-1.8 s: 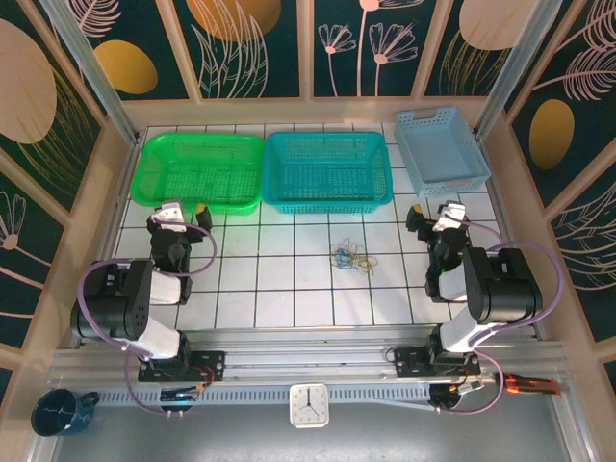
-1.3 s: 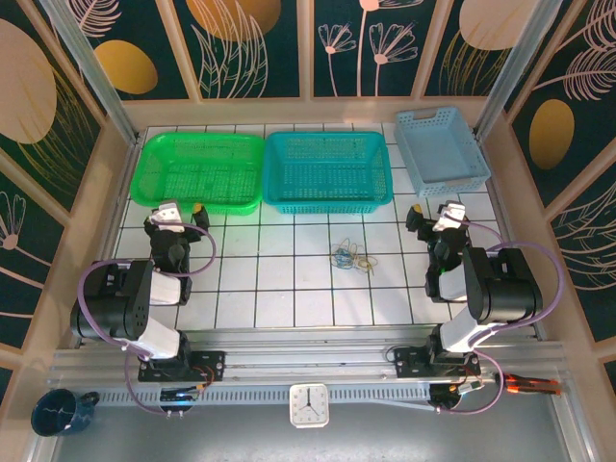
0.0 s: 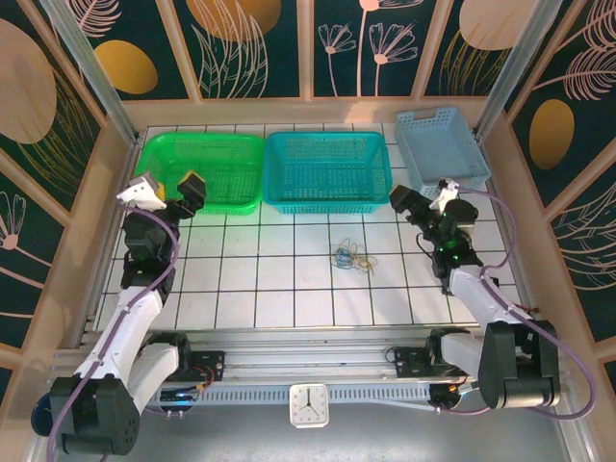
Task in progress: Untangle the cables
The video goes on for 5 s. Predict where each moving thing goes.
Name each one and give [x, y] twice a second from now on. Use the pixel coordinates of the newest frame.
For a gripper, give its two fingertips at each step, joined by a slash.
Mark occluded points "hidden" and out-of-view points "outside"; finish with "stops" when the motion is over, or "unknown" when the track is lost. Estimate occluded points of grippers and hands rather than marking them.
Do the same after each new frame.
long white cable: [351, 256] [347, 257] [343, 258] [309, 254] stops
blue cable: [343, 258] [338, 259] [333, 260] [303, 258] stops
yellow cable: [363, 263] [358, 264] [353, 266] [323, 259] stops
short yellow cable: [360, 262] [355, 263] [350, 264] [321, 258] stops
short white cable: [354, 253] hidden hidden [314, 251] stops
robot's left gripper: [161, 184]/[191, 173] [229, 201]/[256, 195] [235, 207]/[262, 200] [235, 209]/[262, 202] [255, 218]/[282, 215] [264, 236]/[286, 233] [273, 239]/[287, 237] [280, 243]/[291, 242] [285, 245]/[293, 244] [289, 246]/[289, 246] [301, 219]/[301, 219]
robot's right gripper: [395, 188]/[414, 197] [357, 220]/[376, 227] [332, 249]/[352, 257] [305, 232]/[324, 237] [336, 242]/[355, 249] [324, 236]/[348, 244] [319, 238]/[343, 243] [329, 231]/[353, 239] [330, 235]/[354, 243] [329, 237]/[352, 244] [313, 245]/[338, 243]

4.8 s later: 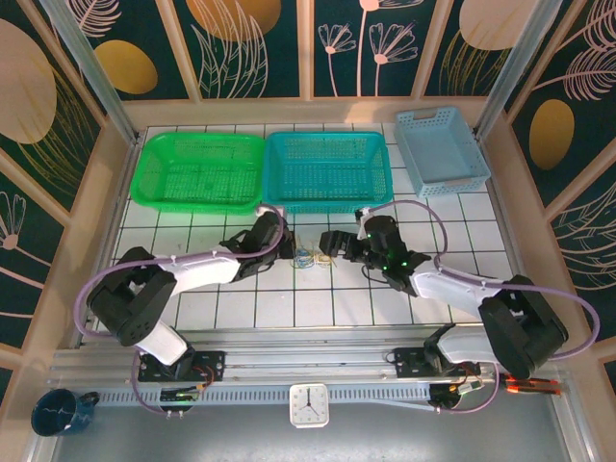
long white cable: [309, 254] [310, 250] [311, 244] [316, 225] [315, 201] [285, 177] [249, 156] [238, 148] [206, 183] [215, 188] [215, 188]
blue cable: [303, 258] [305, 252] [307, 248] stops
short white cable: [314, 251] hidden hidden hidden [324, 237] stops
robot's left gripper: [291, 240]/[291, 240] [305, 219]/[305, 219] [310, 216]/[310, 216] [315, 193]/[315, 193] [310, 148]/[310, 148] [272, 100]/[272, 100] [233, 64]/[233, 64] [201, 73]/[201, 73] [187, 118]/[187, 118] [174, 129]/[210, 118] [188, 144]/[222, 134]
robot's right gripper: [322, 239]/[347, 242] [309, 246]/[334, 244] [303, 232]/[327, 231] [309, 234]/[328, 236] [313, 238]/[331, 241] [311, 238]/[331, 242] [311, 238]/[331, 242] [306, 239]/[333, 241] [309, 216]/[338, 219] [347, 197]/[372, 208] [347, 214]/[369, 222]

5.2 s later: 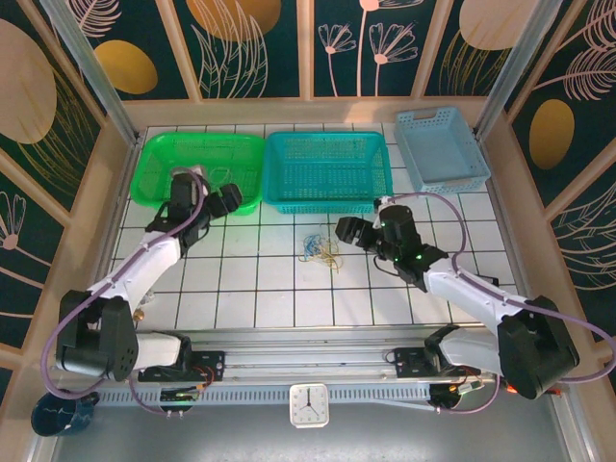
long white cable: [215, 188] [215, 188] [215, 188] [215, 188] [217, 184] [214, 176] [204, 171] stops
robot's left gripper: [207, 202]/[233, 191] [222, 215]/[237, 208] [225, 218]/[236, 214] [229, 218]/[229, 218] [224, 178]/[224, 178] [208, 148]/[208, 148] [183, 157]/[215, 146] [194, 152]/[225, 141] [240, 205]/[267, 197] [242, 217]/[267, 207] [243, 216]/[268, 206]
robot's right gripper: [340, 225]/[362, 232] [322, 226]/[345, 230] [321, 224]/[344, 229] [321, 224]/[344, 229] [322, 223]/[344, 227] [326, 218]/[348, 222] [331, 218]/[359, 223] [339, 215]/[366, 221] [341, 228]/[362, 233] [327, 251]/[343, 253] [322, 246]/[333, 245]

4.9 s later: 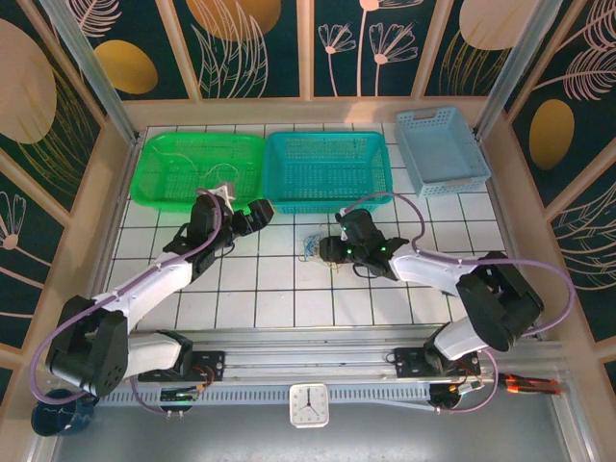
short yellow cable: [325, 252] [324, 254] [320, 251] [313, 245] [311, 240] [310, 235] [311, 232] [311, 228] [304, 221] [300, 216] [298, 209]
robot's left gripper: [243, 217]/[268, 206] [244, 217]/[269, 207] [244, 217]/[269, 206] [245, 217]/[269, 207] [250, 216]/[274, 206] [269, 219]/[289, 210] [278, 225]/[292, 214] [276, 224]/[290, 225] [290, 220]/[299, 224] [299, 219]/[306, 222] [305, 215]/[305, 215]
robot's right gripper: [323, 248]/[336, 247] [325, 250]/[331, 249] [324, 246]/[324, 246] [311, 242]/[311, 242] [310, 232]/[311, 232] [310, 231]/[310, 231] [310, 231]/[310, 231] [314, 227]/[314, 227] [309, 225]/[309, 225] stops

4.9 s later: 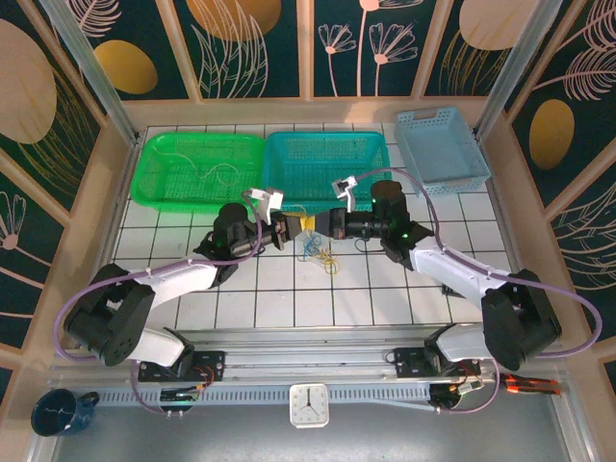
short yellow cable: [299, 212] [291, 200] [288, 196] [287, 196] [293, 190] [317, 172] [341, 153] [412, 134] [433, 149] hidden hidden
light blue basket: [442, 151] [442, 151] [442, 151] [442, 151] [442, 151] [442, 151] [442, 151] [442, 151] [442, 151] [442, 151] [431, 164]
robot's left gripper: [305, 218]/[305, 218] [296, 209]/[296, 209] [288, 201]/[288, 201] [288, 201]/[288, 201] [290, 201]/[290, 201] [293, 203]/[293, 203] [289, 210]/[295, 207] [280, 210]/[298, 206] [280, 207]/[299, 203] [282, 201]/[301, 196] [282, 201]/[301, 196]
robot's right gripper: [307, 223]/[307, 223] [330, 206]/[337, 211] [315, 202]/[319, 212] [298, 199]/[299, 211] [294, 189]/[294, 201] [300, 186]/[300, 186] [326, 153]/[326, 154] [408, 117]/[408, 117] [437, 138]/[437, 138] [426, 168]/[426, 169] [413, 185]/[413, 186]

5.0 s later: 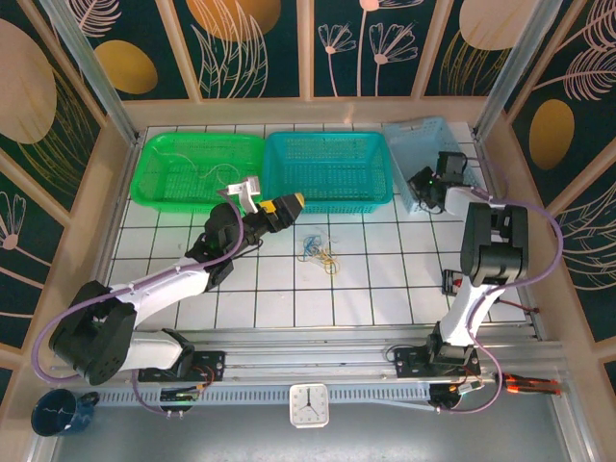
blue cable: [310, 248] [310, 248] [310, 248] [310, 248] [310, 248] [310, 248] [310, 248] [310, 248] [308, 247] [301, 247] [297, 250]
yellow cable: [327, 262] [327, 262] [327, 262] [327, 262] [327, 262] [327, 262] [327, 262] [327, 262] [324, 253] [316, 246] [311, 247]
short white cable: [321, 238] [321, 238] [321, 238] [321, 238] [321, 238] [321, 238] [321, 238] [321, 238] [320, 231] [314, 223] [309, 220]
light blue basket: [431, 164] [428, 178] stops
robot's left gripper: [282, 201]/[301, 196] [282, 201]/[301, 197] [282, 202]/[301, 197] [281, 204]/[301, 199] [279, 212]/[300, 207] [273, 230]/[296, 222] [267, 229]/[291, 221] [273, 207]/[298, 201] [262, 201]/[287, 193] [263, 204]/[287, 196] [280, 218]/[298, 212]
robot's right gripper: [413, 185]/[414, 185] [416, 180]/[417, 181] [436, 154]/[437, 155] [431, 146]/[442, 157] [377, 175]/[390, 182] [344, 240]/[358, 244] [334, 240]/[346, 246] [326, 240]/[336, 247] [325, 234]/[325, 234] [319, 223]/[319, 223] [313, 218]/[313, 218]

